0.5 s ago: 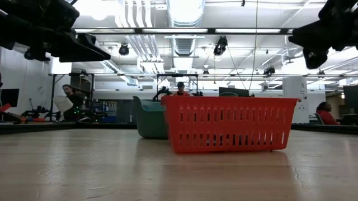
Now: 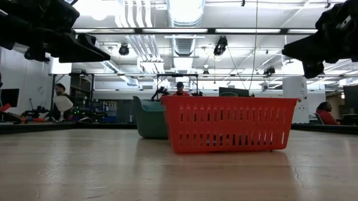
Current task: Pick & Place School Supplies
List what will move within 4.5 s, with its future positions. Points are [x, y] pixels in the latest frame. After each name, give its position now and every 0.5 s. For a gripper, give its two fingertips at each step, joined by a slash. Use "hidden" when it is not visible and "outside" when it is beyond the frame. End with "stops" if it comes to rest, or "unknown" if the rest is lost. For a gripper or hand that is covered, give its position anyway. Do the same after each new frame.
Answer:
robot's left gripper: [112, 59]/[105, 60] [112, 59]/[105, 60] [112, 58]/[105, 60] [105, 35]/[99, 35] [89, 31]/[82, 27] [93, 60]/[86, 57] stops

